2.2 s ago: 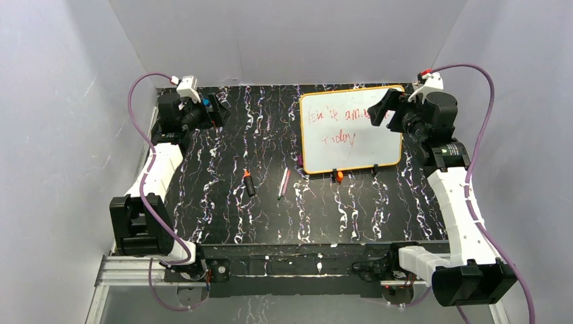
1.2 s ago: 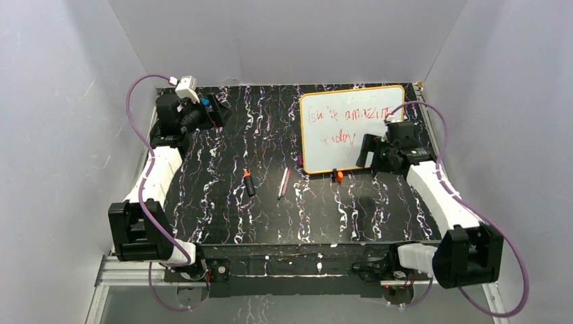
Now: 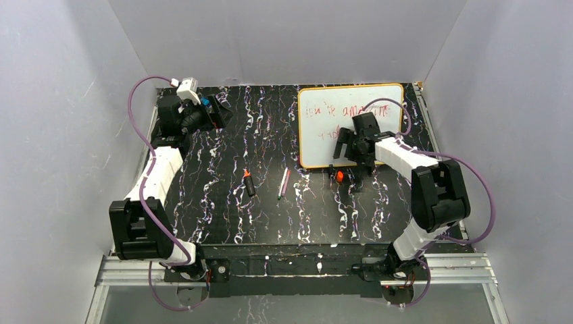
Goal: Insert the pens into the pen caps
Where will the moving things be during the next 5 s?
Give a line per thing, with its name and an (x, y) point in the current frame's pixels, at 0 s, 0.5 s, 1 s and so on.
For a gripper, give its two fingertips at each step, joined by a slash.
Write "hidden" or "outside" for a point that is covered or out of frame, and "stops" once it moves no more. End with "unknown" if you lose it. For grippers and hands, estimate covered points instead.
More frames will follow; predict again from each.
yellow-framed whiteboard: (350, 125) (352, 118) (349, 100) (346, 86) (344, 76) stops
black highlighter with orange tip: (249, 183) (249, 183) (249, 183) (249, 183) (249, 183) hidden hidden hidden hidden hidden (260, 174)
robot's left gripper: (215, 114)/(234, 111) (216, 117)/(234, 114) (216, 118)/(235, 115) (228, 139)/(247, 136) (232, 165)/(248, 162) (234, 185)/(250, 182) (243, 188)/(258, 185) (247, 190)/(255, 188) (247, 191)/(252, 190) (249, 187)/(253, 187) (254, 187)/(258, 188)
robot's right gripper: (335, 156)/(357, 163) (331, 149)/(353, 156) (331, 133)/(352, 139) (328, 112)/(348, 118) (330, 118)/(350, 124) (343, 111)/(366, 118) (347, 134)/(369, 141) (347, 134)/(369, 141) (348, 133)/(370, 140) (347, 134)/(369, 141) (324, 143)/(344, 146)

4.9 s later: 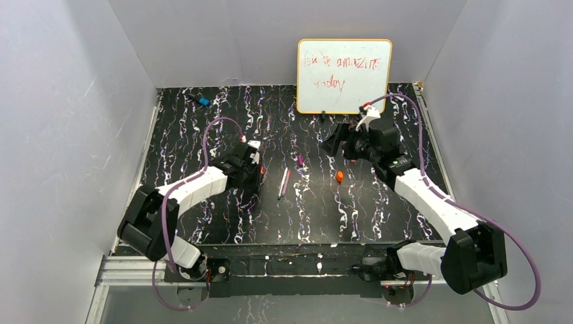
black highlighter with orange tip: (260, 177) (262, 165) (262, 164) (264, 162) (265, 162) (266, 164) (272, 172) (273, 164) (270, 161) stops
robot's left gripper: (255, 186)/(259, 186) (260, 173)/(264, 173) (261, 172)/(265, 172) (263, 170)/(268, 170) (264, 169)/(268, 169) (264, 173)/(270, 173) (257, 168)/(266, 167) (270, 173)/(274, 174) (272, 177)/(276, 177) (272, 173)/(275, 174) (273, 173)/(274, 173)
robot's right gripper: (321, 144)/(341, 146) (292, 157)/(310, 157) (267, 157)/(285, 155) (260, 157)/(277, 154) (260, 155)/(271, 153) (259, 156)/(262, 155) (267, 161)/(270, 161) (266, 154)/(267, 153) (262, 153)/(263, 152) stops

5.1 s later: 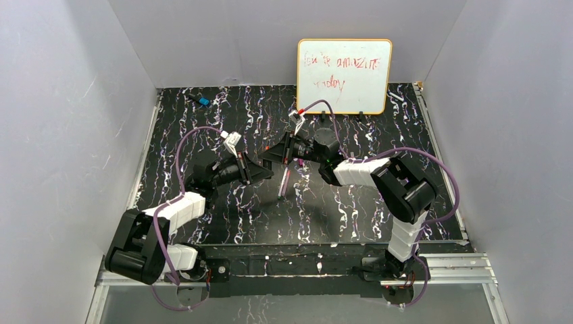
black highlighter with orange tip: (267, 161) (269, 161) (270, 162) (270, 162) (270, 164) (271, 165) (272, 166) (272, 166) (272, 166) (275, 170) (280, 175)
orange pen cap: hidden hidden (339, 176) (339, 176) hidden (339, 175) hidden hidden hidden hidden (300, 153)
robot's right gripper: (259, 155)/(260, 154) (257, 153)/(267, 151) (327, 130)/(348, 139) (347, 181)/(360, 183) (336, 171)/(352, 173) (338, 177)/(353, 179) (331, 173)/(345, 174) (334, 170)/(346, 172) (333, 168)/(342, 170) (331, 166)/(335, 166) (318, 157)/(322, 157)

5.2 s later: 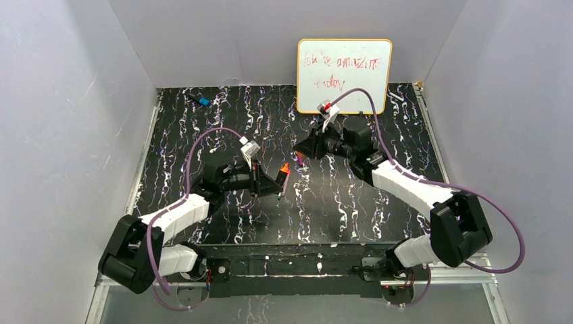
orange pen cap: (300, 153) (293, 156) (289, 160) (286, 162) (286, 163) (284, 169) (284, 169) (292, 156) (296, 150) (291, 158) (289, 163)
robot's right gripper: (294, 146)/(296, 144) (286, 154)/(287, 151) (281, 160)/(281, 158) (279, 155)/(280, 153) (279, 157)/(280, 155) (275, 167)/(276, 165) (274, 171)/(275, 169) (291, 139)/(293, 137) (287, 146)/(288, 144) (282, 154)/(283, 152) (282, 157)/(283, 155)

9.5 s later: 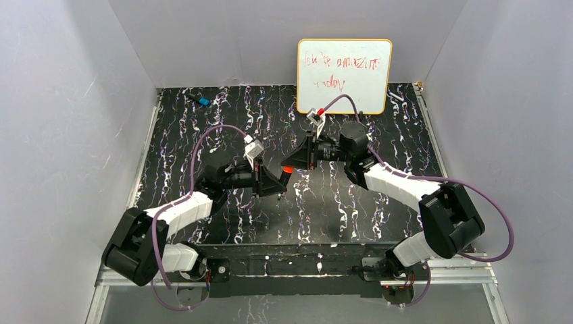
black highlighter with orange tip: (285, 176) (283, 174) (283, 170) (284, 166) (283, 162) (279, 160) (272, 160) (269, 157) (271, 150) stops
orange pen cap: (287, 168) (286, 166) (286, 162) (286, 159) (286, 154) (283, 153) (272, 167) (270, 165) (272, 159) stops
robot's left gripper: (286, 187)/(286, 188) (284, 183)/(284, 184) (284, 178)/(284, 179) (285, 173)/(285, 174) (285, 170)/(285, 171) (279, 166)/(279, 167) (277, 161)/(277, 162) (281, 135)/(282, 136) (276, 142)/(277, 142) (279, 134)/(280, 135) (279, 135)/(280, 135)
robot's right gripper: (281, 163)/(282, 161) (279, 161)/(280, 159) (280, 157)/(281, 154) (280, 153)/(281, 150) (279, 150)/(281, 147) (277, 150)/(278, 147) (276, 151)/(277, 148) (273, 204)/(273, 204) (273, 203)/(275, 200) (282, 186)/(284, 182) (271, 167)/(271, 164)

